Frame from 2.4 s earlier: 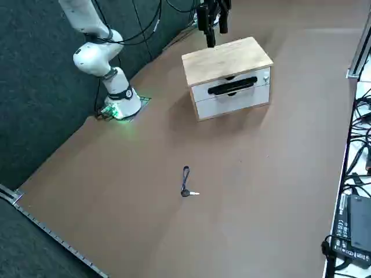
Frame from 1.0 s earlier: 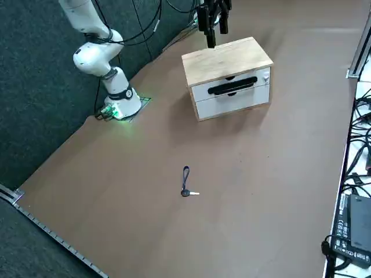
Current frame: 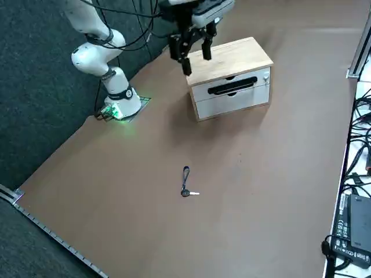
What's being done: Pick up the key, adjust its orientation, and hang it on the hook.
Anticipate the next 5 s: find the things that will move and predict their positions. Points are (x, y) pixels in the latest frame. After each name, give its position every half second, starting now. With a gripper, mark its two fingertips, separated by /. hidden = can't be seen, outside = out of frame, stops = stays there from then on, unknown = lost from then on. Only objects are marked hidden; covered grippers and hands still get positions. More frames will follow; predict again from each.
black two-finger gripper: (188, 74)/(208, 58) (181, 86)/(206, 75) (174, 98)/(204, 91) (170, 118)/(198, 114) (167, 139)/(192, 138) (169, 153)/(192, 153) (173, 162)/(195, 162) (174, 167)/(196, 167) (176, 171)/(197, 171) (178, 173)/(195, 173) (181, 173)/(193, 174)

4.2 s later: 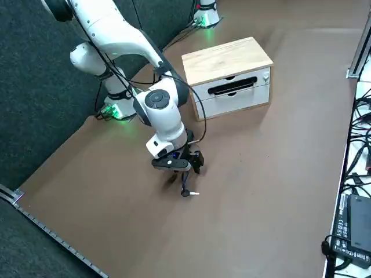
key with blue strap: (187, 183) (187, 183) (188, 183) (188, 184) (189, 184) (191, 179) (197, 166) (204, 152) (218, 139) (229, 125) (238, 112)
black two-finger gripper: (176, 172)/(197, 173) (179, 173)/(195, 173) (182, 174)/(192, 174) (185, 174)/(190, 174) (187, 173)/(191, 173) (189, 168)/(193, 168) (194, 154)/(198, 154) (199, 141)/(204, 141) (207, 130)/(211, 129) (215, 121)/(218, 119) (224, 112)/(225, 109)

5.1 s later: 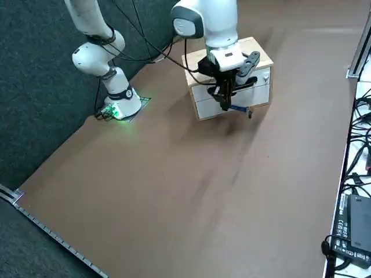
key with blue strap: (239, 109) (245, 106) (251, 103) (257, 100) (259, 98) (261, 96) (264, 95) stops
black two-finger gripper: (225, 110)/(227, 108) (231, 109)/(234, 108) (238, 108)/(241, 108) (245, 107)/(248, 108) (248, 105)/(252, 106) (252, 104)/(256, 104) (257, 103)/(261, 104) (260, 102)/(264, 103) (260, 100)/(265, 101) stops

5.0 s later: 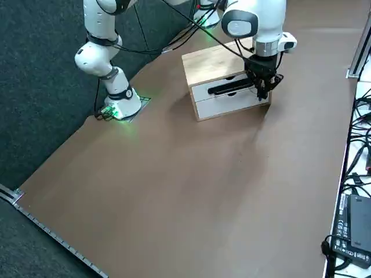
black two-finger gripper: (260, 98)/(264, 99) (257, 98)/(262, 99) (255, 98)/(260, 99) (254, 97)/(259, 98) (254, 97)/(259, 98) (254, 96)/(259, 97) (253, 96)/(260, 97) (250, 94)/(263, 98) (247, 91)/(267, 98) stops

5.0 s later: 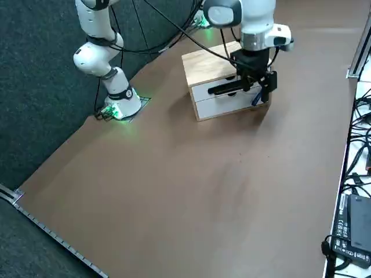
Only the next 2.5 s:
black two-finger gripper: (246, 91)/(265, 102) (239, 73)/(250, 82) (233, 56)/(234, 62) (224, 48)/(229, 47) (216, 41)/(225, 32) (210, 36)/(221, 22)

